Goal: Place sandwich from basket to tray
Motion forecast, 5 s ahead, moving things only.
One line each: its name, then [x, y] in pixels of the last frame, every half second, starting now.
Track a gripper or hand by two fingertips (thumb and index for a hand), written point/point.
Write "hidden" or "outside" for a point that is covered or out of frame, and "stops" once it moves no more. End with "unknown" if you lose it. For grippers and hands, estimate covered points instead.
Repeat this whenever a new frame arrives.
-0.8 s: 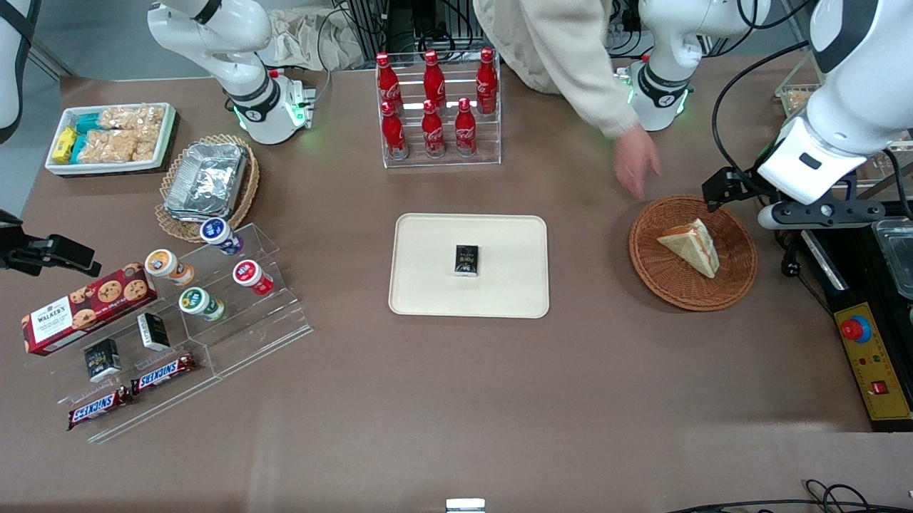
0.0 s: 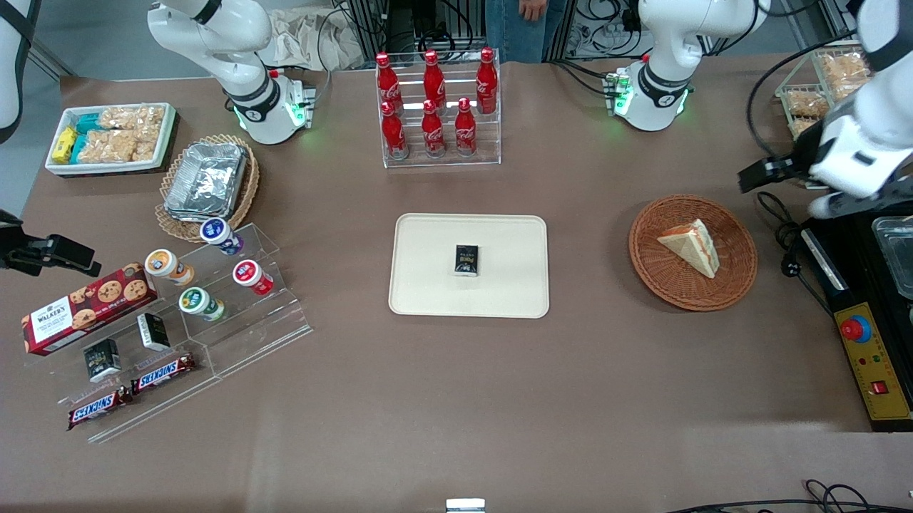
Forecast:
wrapped triangular sandwich: [692, 247] [692, 247] [693, 248] [694, 251] [695, 252] [697, 256] [692, 224] [583, 249] [526, 269] stops
human hand: [544, 13]/[536, 21] [531, 10]/[525, 18] [521, 18]/[515, 26] [511, 29]/[505, 37] [510, 41]/[503, 50] [525, 39]/[519, 48] [509, 40]/[502, 48] [501, 39]/[494, 47] [481, 38]/[474, 47] [514, 33]/[507, 42] [547, 15]/[541, 23]
gripper: [745, 188]/[795, 176] [749, 180]/[787, 154] [710, 225]/[741, 196] [686, 242]/[714, 216] [675, 250]/[698, 227] [688, 250]/[698, 241] [683, 206]/[694, 203] [556, 219]/[566, 219] [524, 250]/[533, 251] [522, 249]/[530, 250] [514, 251]/[539, 254]

